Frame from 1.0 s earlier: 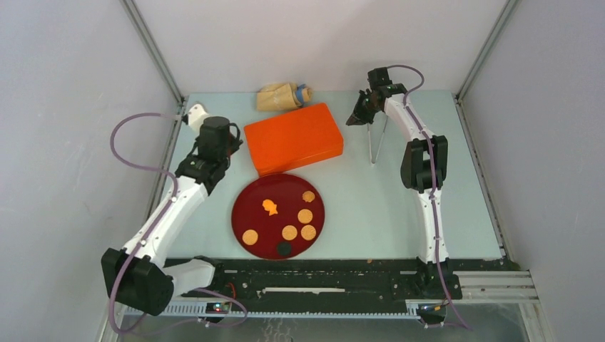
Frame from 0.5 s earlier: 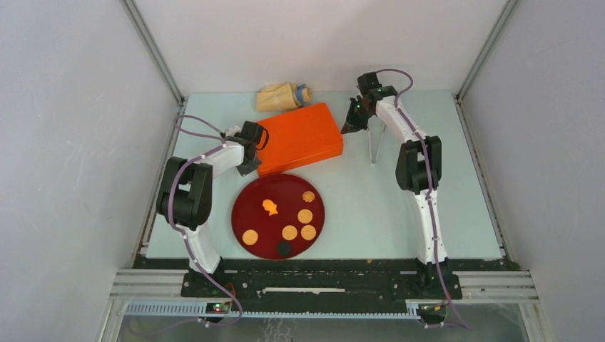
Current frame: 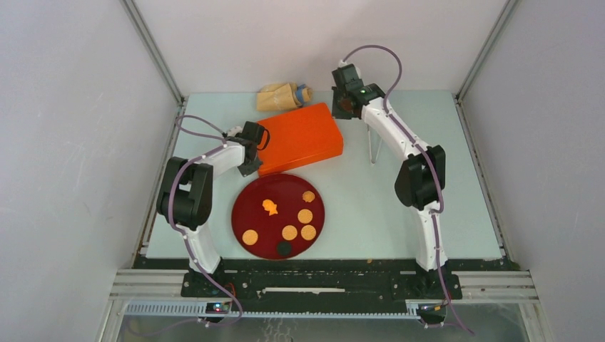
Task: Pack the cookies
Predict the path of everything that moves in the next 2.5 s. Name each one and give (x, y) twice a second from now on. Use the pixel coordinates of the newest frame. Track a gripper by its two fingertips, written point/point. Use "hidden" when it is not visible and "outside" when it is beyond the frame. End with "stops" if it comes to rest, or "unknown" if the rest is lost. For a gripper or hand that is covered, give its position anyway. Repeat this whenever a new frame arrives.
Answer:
robot's left gripper: (250, 172)/(250, 172) (251, 172)/(251, 172) (250, 167)/(250, 167) (248, 163)/(248, 163) (240, 145)/(240, 145) (225, 149)/(226, 148)
robot's right gripper: (338, 116)/(338, 116) (338, 130)/(338, 130) (340, 133)/(340, 133) (327, 121)/(327, 121) (331, 140)/(331, 140) (346, 120)/(346, 120)

